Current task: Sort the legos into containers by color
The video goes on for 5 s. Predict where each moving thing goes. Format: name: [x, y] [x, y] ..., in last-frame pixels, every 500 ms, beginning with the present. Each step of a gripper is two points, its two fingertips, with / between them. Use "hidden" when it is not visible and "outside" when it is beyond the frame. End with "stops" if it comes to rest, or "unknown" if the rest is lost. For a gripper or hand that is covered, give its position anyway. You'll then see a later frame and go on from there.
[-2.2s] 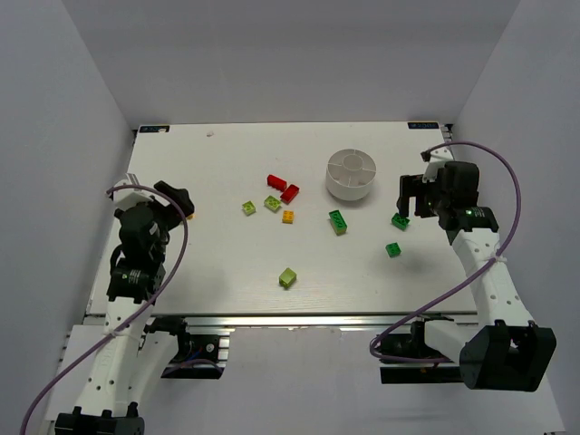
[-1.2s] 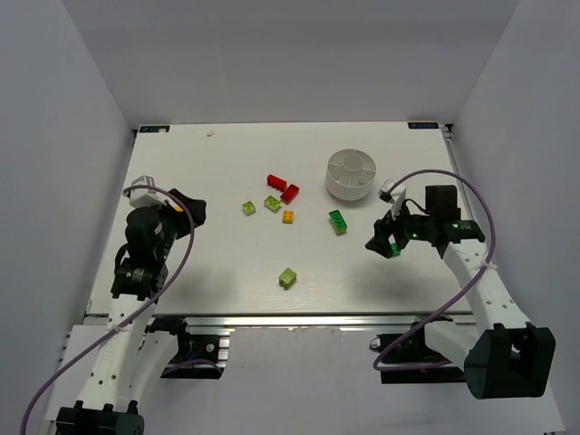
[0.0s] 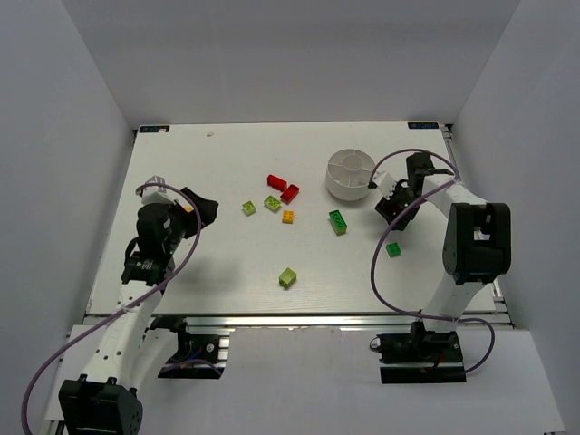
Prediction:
dark green lego brick: hidden hidden [396, 204] [387, 165] [381, 150] [374, 151] [366, 153] [365, 159] [364, 164] [362, 169] [360, 176]
robot's right gripper: [392, 228]/[401, 214] [395, 227]/[402, 216] [391, 211]/[397, 204] [383, 153]/[391, 151] [377, 146]/[384, 147] [368, 148]/[375, 148] [361, 150]/[369, 150] [361, 159]/[368, 157] [360, 170]/[367, 166] [356, 169]/[362, 165] [354, 171]/[364, 164]

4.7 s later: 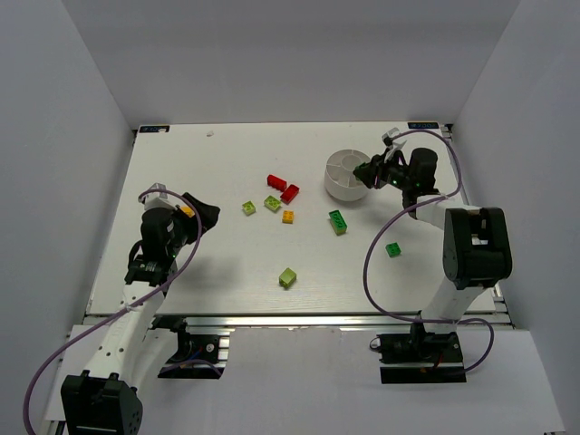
dark green lego brick: [361, 169] [360, 182] stops
small square dark green lego brick: [393, 249] [393, 249] [393, 249] [393, 249] [393, 249] [393, 247] [381, 211] [370, 187] [363, 176] [360, 176] [356, 184]
robot's left gripper: [197, 222]/[217, 208] [197, 222]/[217, 208] [222, 217]/[228, 213] [267, 216]/[281, 211] [266, 217]/[276, 212] [262, 219]/[273, 214] stops
robot's right gripper: [355, 170]/[362, 166] [354, 171]/[365, 164] [358, 171]/[373, 152] [376, 229]/[393, 216] [387, 246]/[409, 237] [387, 250]/[398, 246] [378, 221]/[385, 218] [361, 187]/[368, 183] [360, 171]/[367, 167] [360, 174]/[367, 170] [356, 176]/[372, 168]

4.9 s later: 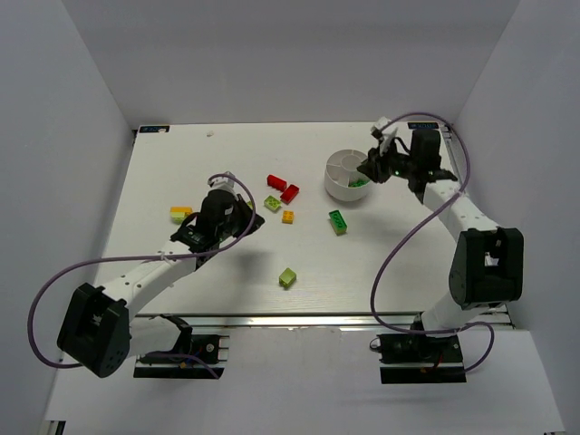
long dark green lego brick: [337, 220] [337, 220] [337, 220] [337, 220] [337, 220] [338, 216] [334, 179] [334, 179] [330, 187] [328, 191] [349, 173]
curved lime lego brick: [339, 226] [339, 226] [339, 226] [339, 226] [339, 226] [338, 222] [328, 181] [328, 181] [324, 189] [322, 192] [304, 198]
robot's left gripper: [263, 219]/[263, 219] [248, 216]/[255, 214] [246, 220]/[254, 217] [246, 221]/[254, 217] [246, 221]/[254, 217] [257, 217]/[271, 211] [293, 208]/[303, 211] [317, 198]/[324, 203] [322, 194]/[327, 198] [325, 197]/[327, 198] [304, 201]/[307, 202]
robot's right gripper: [356, 168]/[360, 164] [326, 225]/[343, 209] [329, 224]/[348, 215] [326, 215]/[343, 207] [329, 219]/[343, 212] [327, 211]/[334, 207] [326, 161]/[328, 160] [325, 165]/[325, 165] [319, 175]/[319, 176] [317, 178]/[317, 178] [347, 164]/[352, 160]

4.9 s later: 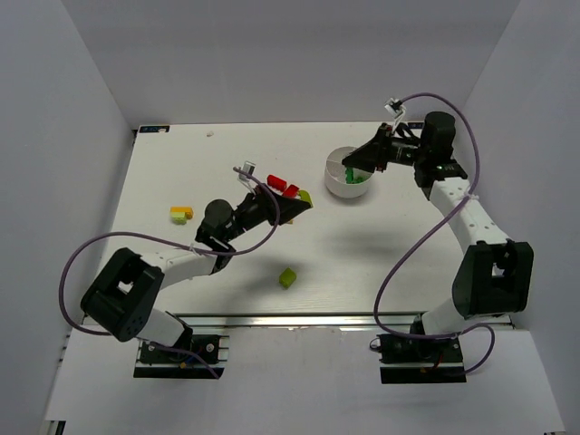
curved lime lego brick: [304, 198] [302, 198] [299, 198] [299, 196] [319, 177] [332, 169] [336, 166] [338, 168] [338, 173] [336, 175] hidden
robot's left gripper: [307, 202]/[310, 203] [300, 202]/[304, 203] [297, 205]/[302, 205] [296, 205]/[301, 205] [299, 201]/[304, 201] [320, 178]/[327, 178] [330, 176]/[337, 174] [336, 170]/[343, 165] [336, 170]/[345, 163] [336, 166]/[347, 157] [321, 172]/[321, 172]
robot's right gripper: [341, 160]/[344, 158] [357, 173]/[365, 169] [356, 158]/[364, 155] [354, 159]/[361, 156] [354, 158]/[366, 153] [378, 147]/[378, 147] [373, 191]/[373, 191] [374, 196]/[374, 196] [374, 197]/[374, 197] [373, 197]/[373, 197] [366, 205]/[368, 200]

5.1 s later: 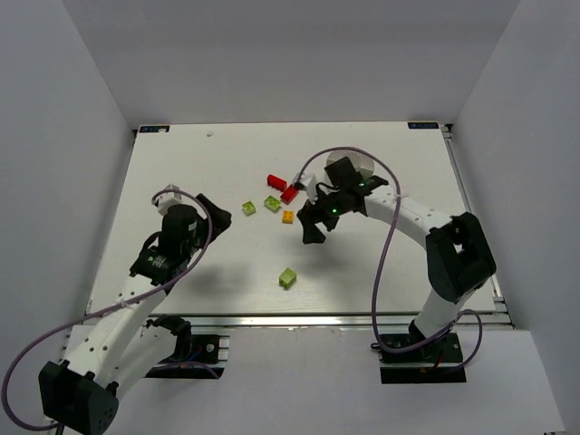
lime lego brick: [287, 276] [287, 276] [287, 276] [287, 276] [287, 276] [291, 269] [311, 231] [311, 226] [312, 222] [316, 221] [329, 219]
lime lego brick: [285, 280] [285, 280] [285, 280] [285, 280] [285, 280] [289, 272] [304, 231] [304, 226] [304, 221] [299, 217] [288, 209]
robot's left gripper: [207, 230]/[228, 214] [200, 234]/[206, 229] [199, 242]/[219, 227] [204, 240]/[223, 225] [205, 239]/[224, 224] [206, 236]/[225, 222] [227, 235]/[241, 224] [271, 223]/[279, 215] [298, 225]/[305, 218] [304, 222]/[309, 216] [305, 222]/[309, 218]
robot's right gripper: [303, 242]/[313, 223] [309, 291]/[295, 263] [301, 278]/[282, 257] [304, 283]/[285, 267] [297, 285]/[282, 270] [294, 281]/[283, 271] [294, 268]/[288, 259] [310, 239]/[310, 228] [310, 228]/[312, 219] stops

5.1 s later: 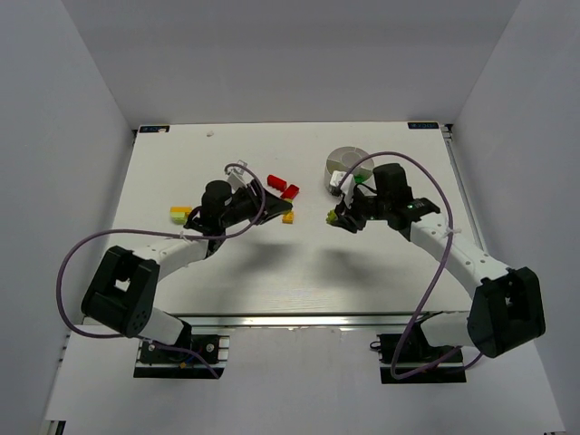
lime lego brick: [333, 217] [355, 200] [368, 195] [366, 199] [366, 199] [366, 199] [362, 193] [358, 186] [352, 180] [341, 175] [342, 153]
lime lego brick: [285, 207] [301, 179] [328, 164] [336, 160] hidden [334, 170] stops
robot's left gripper: [287, 208]/[291, 205] [299, 181]/[304, 177] [329, 165]/[335, 161] [334, 160]/[342, 158] [337, 163]/[346, 164] [334, 159]/[344, 161] [333, 157]/[345, 159] [305, 168]/[311, 168] [244, 198]/[261, 193] [224, 217]/[241, 209] [224, 218]/[241, 209]
robot's right gripper: [331, 222]/[334, 212] [352, 204]/[357, 194] [365, 200]/[371, 191] [364, 202]/[370, 194] [364, 204]/[370, 196] [364, 204]/[371, 195] [365, 204]/[371, 195] [364, 195]/[371, 188] [351, 185]/[353, 174] [339, 180]/[338, 169] [342, 159]/[345, 149]

